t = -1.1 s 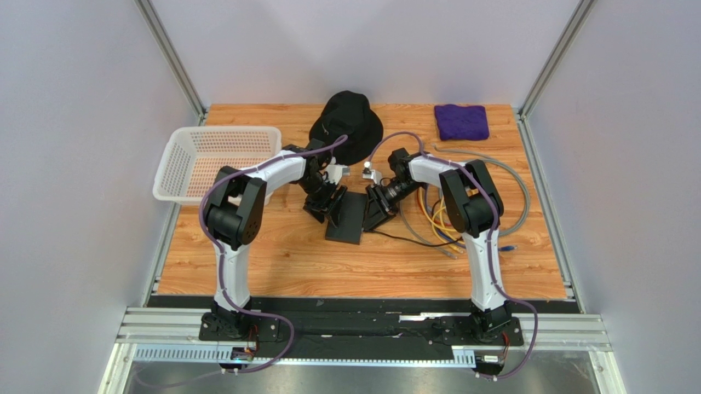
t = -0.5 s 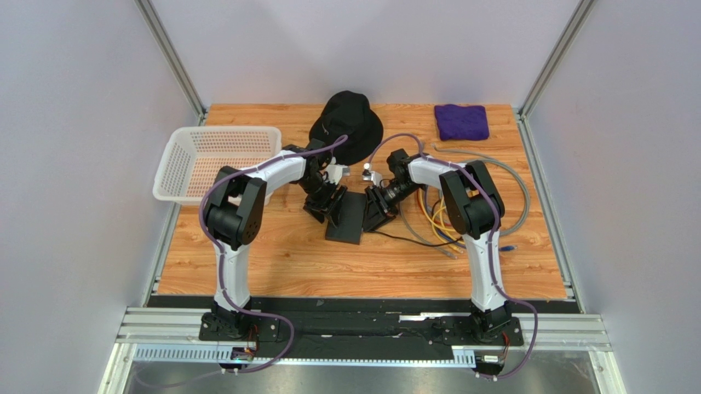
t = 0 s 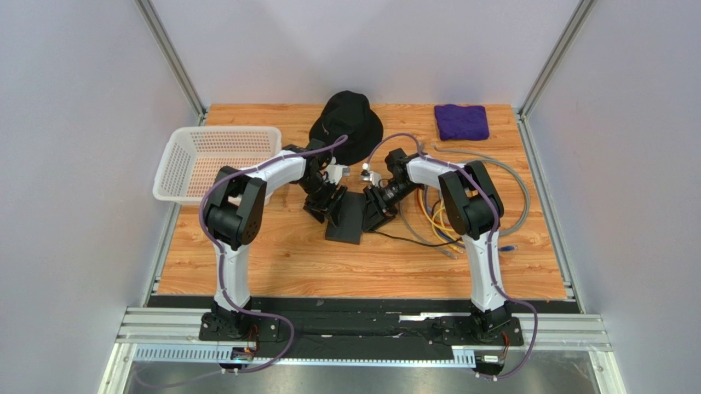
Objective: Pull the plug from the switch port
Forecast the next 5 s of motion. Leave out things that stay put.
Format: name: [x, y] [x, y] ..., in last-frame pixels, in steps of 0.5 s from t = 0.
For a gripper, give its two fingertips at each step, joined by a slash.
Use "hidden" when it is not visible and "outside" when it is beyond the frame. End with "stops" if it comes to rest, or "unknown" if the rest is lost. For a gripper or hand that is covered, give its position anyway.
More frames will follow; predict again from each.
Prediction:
black cable with plug: [435, 235] [435, 235] [435, 235] [435, 235] [435, 236] [435, 236] [435, 236] [435, 237] [435, 239] [437, 240] [447, 217]
robot's right gripper: [363, 231]/[368, 232] [362, 231]/[366, 232] [359, 231]/[362, 232] [360, 231]/[363, 232] [365, 231]/[368, 234] [363, 231]/[366, 234] [362, 232]/[364, 234] [362, 233]/[363, 234] [363, 235]/[363, 235] [368, 237]/[368, 237] [401, 166]/[402, 166]

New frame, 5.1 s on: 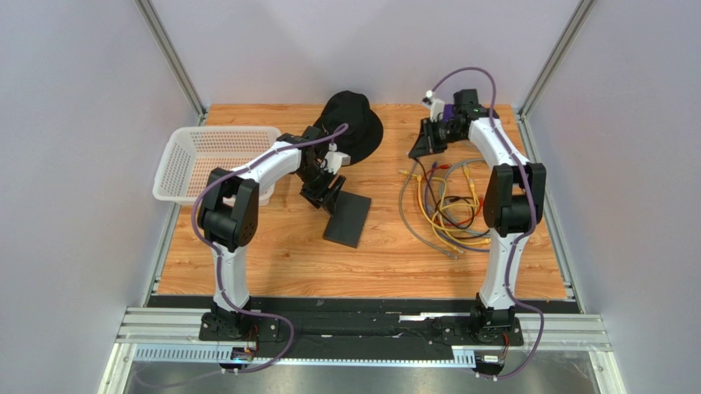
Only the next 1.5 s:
robot's left gripper: [321, 208]/[333, 214] [306, 187]/[321, 199] [299, 166]/[319, 179] [290, 91]/[317, 108]
robot's right gripper: [409, 157]/[410, 157] [427, 136]/[442, 136] [402, 121]/[423, 123] [418, 90]/[450, 92]

